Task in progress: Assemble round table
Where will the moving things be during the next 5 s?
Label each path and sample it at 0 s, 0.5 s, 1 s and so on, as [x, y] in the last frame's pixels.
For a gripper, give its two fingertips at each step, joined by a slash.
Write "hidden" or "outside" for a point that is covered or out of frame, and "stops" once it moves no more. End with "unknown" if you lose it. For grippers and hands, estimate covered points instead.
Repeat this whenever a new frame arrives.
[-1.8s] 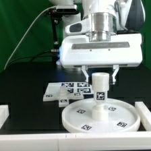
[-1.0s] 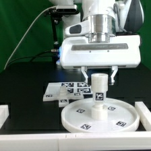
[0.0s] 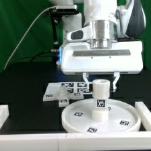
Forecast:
gripper: [93, 91]/[110, 91] [93, 91]/[109, 91] [91, 93]/[107, 93] [87, 93]/[111, 92] [85, 92]/[109, 92] [91, 91]/[116, 92] [96, 91]/[110, 92] [101, 90]/[109, 94] [103, 90]/[108, 95] [90, 90]/[110, 93] [87, 93]/[113, 91]

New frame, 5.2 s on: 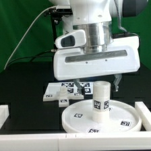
gripper: [85, 94]/[112, 91] [91, 94]/[107, 92] [92, 93]/[107, 94] [101, 91]/[105, 96] [97, 91]/[110, 97] [94, 91]/[115, 93] [89, 93]/[116, 91] [92, 94]/[115, 90] [95, 93]/[111, 91] [95, 92]/[110, 93] [99, 91]/[106, 94]

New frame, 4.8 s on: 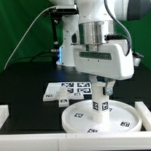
gripper: [97, 91]/[107, 94] [97, 90]/[108, 95] [88, 92]/[112, 94] [87, 94]/[113, 92] [92, 94]/[108, 92] [92, 92]/[108, 93] [94, 91]/[105, 94] [100, 90]/[101, 94] [105, 90]/[98, 96] [102, 90]/[113, 95] [91, 92]/[115, 94]

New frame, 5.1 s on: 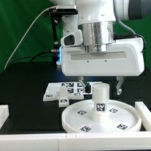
gripper: [90, 93]/[115, 93] [88, 93]/[115, 92] [94, 93]/[111, 92] [93, 93]/[109, 94] [94, 92]/[106, 95] [95, 91]/[99, 95] [98, 91]/[99, 95] [95, 82]/[99, 88] [92, 76]/[96, 80] [77, 76]/[85, 79] [67, 78]/[84, 79]

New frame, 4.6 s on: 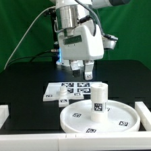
gripper: [77, 77]/[87, 79] [61, 79]/[79, 80] [54, 80]/[76, 81] [50, 81]/[71, 81] [49, 80]/[69, 79] [47, 83]/[65, 84] [48, 83]/[65, 85] [51, 85]/[69, 87] [51, 86]/[68, 89] [53, 87]/[70, 90] [56, 88]/[70, 92]

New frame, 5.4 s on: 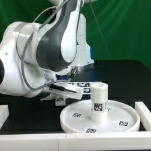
white cross-shaped table base: [60, 96] [57, 92] [43, 77] [31, 81] [24, 84] [21, 87] [23, 91] [28, 102] [30, 110] [28, 117] [27, 117]
gripper: [60, 89]/[65, 90] [57, 85]/[62, 86] [43, 72]/[49, 73] [33, 78]/[40, 77] [23, 83]/[30, 83] [18, 88]/[27, 89] [22, 94]/[31, 96] [27, 106]/[35, 108] [26, 111]/[37, 113] [19, 109]/[44, 115] [19, 98]/[44, 102]

